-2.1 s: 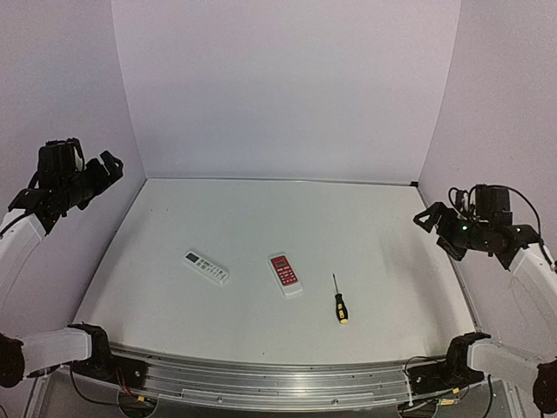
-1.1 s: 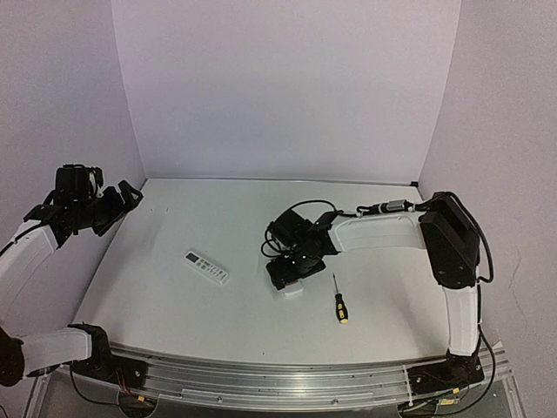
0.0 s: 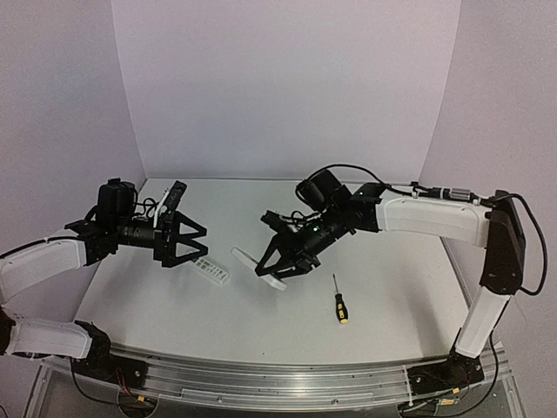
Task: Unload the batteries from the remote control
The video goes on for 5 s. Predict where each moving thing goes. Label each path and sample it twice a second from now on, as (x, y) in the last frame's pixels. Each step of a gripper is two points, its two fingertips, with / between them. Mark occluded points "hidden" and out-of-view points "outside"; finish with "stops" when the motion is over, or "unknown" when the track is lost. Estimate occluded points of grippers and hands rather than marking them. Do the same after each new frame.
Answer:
white remote with red face: (259, 269) (237, 265) (224, 256) (217, 248) (225, 237) (228, 237) (229, 237) (228, 236) (229, 239) (231, 244) (235, 250)
white battery cover: (278, 284) (260, 277) (246, 267) (242, 258) (250, 240) (251, 233) (252, 233) (253, 230) (256, 234) (262, 239) (285, 248)
robot's left gripper: (205, 230)/(206, 249) (214, 227)/(198, 262) (211, 235)/(196, 260) (206, 244)/(203, 249) (218, 219)/(218, 221) (217, 241)/(218, 239) (219, 241)/(220, 239) (218, 241)/(219, 239) (219, 245)/(219, 243) (218, 249)/(219, 247) (223, 255)/(225, 253)
robot's right gripper: (259, 272)/(269, 277) (242, 261)/(249, 273) (228, 253)/(235, 267) (222, 247)/(227, 263) (281, 199)/(290, 219) (275, 228)/(293, 237) (249, 238)/(266, 245) (251, 235)/(256, 238) (253, 239)/(258, 242) (260, 243)/(262, 244) (278, 247)/(279, 247)

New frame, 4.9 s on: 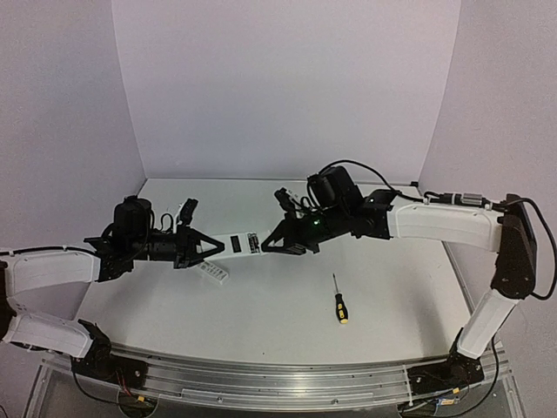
white remote with red face: (232, 246) (241, 264) (249, 276) (260, 277) (272, 282) (278, 289) stops
white battery cover: (268, 241) (332, 265) (358, 286) (358, 295) (358, 295) (358, 295) (358, 295) hidden hidden (358, 295) (358, 295)
black and yellow screwdriver: (339, 301) (339, 301) (339, 301) (339, 301) (339, 301) (339, 301) (339, 301) (339, 301) (338, 301) (322, 298) (299, 305)
small black battery: (252, 243) (260, 263) (267, 276) (278, 279) (290, 287) (295, 294) stops
small black battery: (257, 243) (264, 263) (271, 277) (282, 280) (294, 288) (299, 296) (295, 294) stops
robot's left gripper: (221, 250)/(222, 247) (231, 266)/(233, 263) (239, 276)/(241, 273) (249, 276)/(251, 274) (265, 280)/(267, 278) (266, 287)/(276, 282) (242, 259)/(269, 258) (213, 247)/(243, 243) (214, 248)/(243, 241) (236, 252)/(254, 248) (259, 252)/(254, 258)
robot's right gripper: (265, 247)/(266, 247) (346, 254)/(347, 255) (354, 285)/(355, 285) (359, 293)/(365, 299) (374, 286)/(396, 303) (374, 292)/(397, 307) (351, 296)/(379, 302) (324, 303)/(349, 300) (334, 306)/(339, 306) (326, 298)/(331, 297) (302, 313)/(305, 313)

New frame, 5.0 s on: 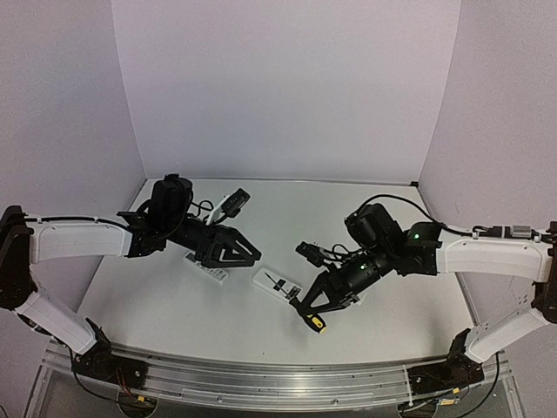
black and yellow screwdriver: (298, 306) (292, 300) (290, 300) (290, 300) (302, 268) (303, 246) (301, 239) (300, 238) (300, 238) (319, 255) (344, 282)
robot's left gripper: (260, 255)/(253, 261) (260, 266)/(246, 276) (260, 271)/(251, 277) (257, 272)/(257, 272) (267, 251)/(267, 251) (266, 232)/(266, 232) (264, 232)/(264, 232) (263, 230)/(263, 230) (262, 231)/(262, 230) (243, 240)/(263, 232) (245, 251)/(273, 249)
robot's right gripper: (299, 311)/(302, 311) (293, 303)/(294, 304) (289, 304)/(290, 305) (288, 303)/(288, 305) (311, 257)/(319, 261) (308, 251)/(317, 259) (299, 239)/(302, 249) (300, 235)/(301, 244) (300, 235)/(300, 237) (318, 255)/(320, 257) (343, 284)/(347, 286)

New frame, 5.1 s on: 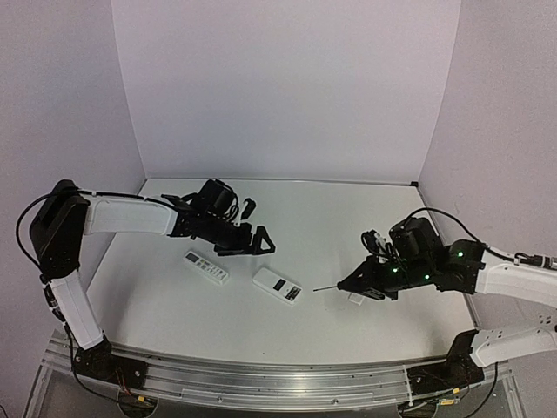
black and yellow screwdriver: (345, 285) (341, 283) (339, 285) (336, 284) (327, 279) (325, 279) (321, 280) (319, 279) (318, 280) (325, 284) (329, 289)
robot's left gripper: (245, 251)/(273, 250) (251, 265)/(277, 264) (257, 278)/(280, 274) (256, 287)/(279, 283) (247, 284)/(269, 281) (251, 284)/(269, 285) (250, 285)/(268, 286) (253, 286)/(269, 287) stops
robot's right gripper: (343, 285)/(347, 287) (339, 284)/(343, 285) (337, 286)/(341, 287) (333, 284)/(338, 285) (321, 278)/(325, 279) (321, 280)/(326, 281) (317, 282)/(322, 283) (314, 280)/(319, 282) (312, 282)/(318, 283) (319, 286)/(323, 288) (321, 290)/(324, 293)

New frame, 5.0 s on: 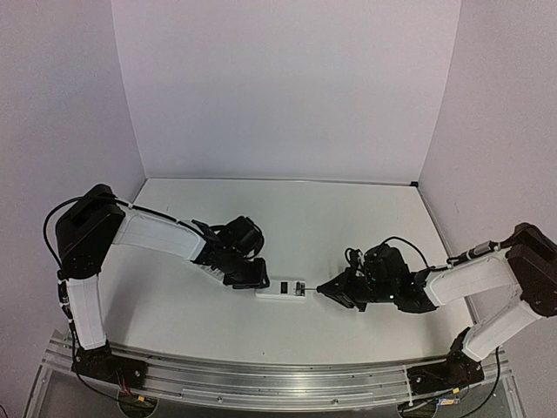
black and yellow screwdriver: (329, 289) (328, 287) (327, 286) (319, 269) (314, 265) (297, 280) (296, 287) (314, 281) (328, 302) (325, 295) (320, 280)
small black battery: (298, 288) (297, 286) (296, 284) (281, 287) (272, 288) (272, 290) (272, 319) (275, 327) stops
small black battery: (303, 288) (302, 286) (301, 284) (303, 287) (304, 289) (304, 289) hidden (304, 289) (304, 289) (302, 285) (291, 274)
robot's left gripper: (255, 287)/(267, 286) (254, 287)/(266, 287) (253, 287)/(265, 287) (255, 284)/(267, 284) (257, 282)/(268, 281) (257, 282)/(268, 282) (257, 282)/(268, 282) (246, 277)/(275, 281) (267, 256)/(297, 264) (270, 276)/(296, 283) (261, 293)/(287, 295)
robot's right gripper: (321, 290)/(324, 293) (320, 287)/(323, 290) (318, 284)/(321, 287) (315, 269)/(317, 272) (314, 264)/(316, 267) (295, 281)/(298, 284) (295, 288)/(298, 290) (320, 282)/(324, 284) (327, 307)/(331, 308) (325, 292)/(330, 293) (313, 279)/(317, 281)

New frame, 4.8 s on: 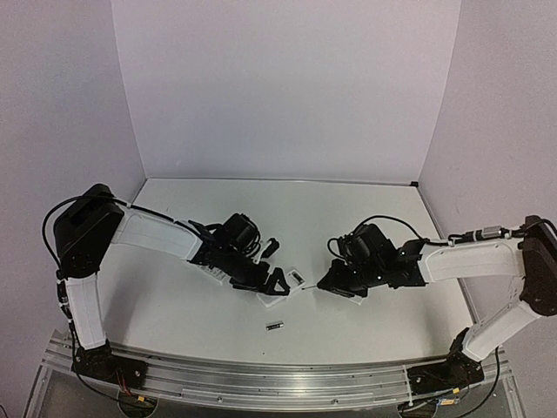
black and yellow screwdriver: (325, 283) (310, 273) (311, 269) (344, 253) (354, 261) (304, 268) (284, 273) (282, 274) stops
small black battery: (298, 277) (278, 269) (273, 268) hidden (258, 281) stops
robot's left gripper: (261, 288)/(288, 293) (265, 296)/(290, 295) (271, 295)/(295, 294) (283, 298)/(308, 297) (283, 285)/(309, 285) (221, 261)/(241, 256) (232, 280)/(245, 277) (239, 281)/(247, 279) (243, 284)/(250, 283) (248, 284)/(250, 284) (248, 286)/(250, 286)
robot's right gripper: (322, 284)/(326, 286) (306, 275)/(310, 276) (308, 270)/(312, 271) (342, 251)/(346, 253) (354, 260)/(359, 261) (302, 268)/(306, 268) (279, 275)/(284, 276) (279, 276)/(283, 277) stops

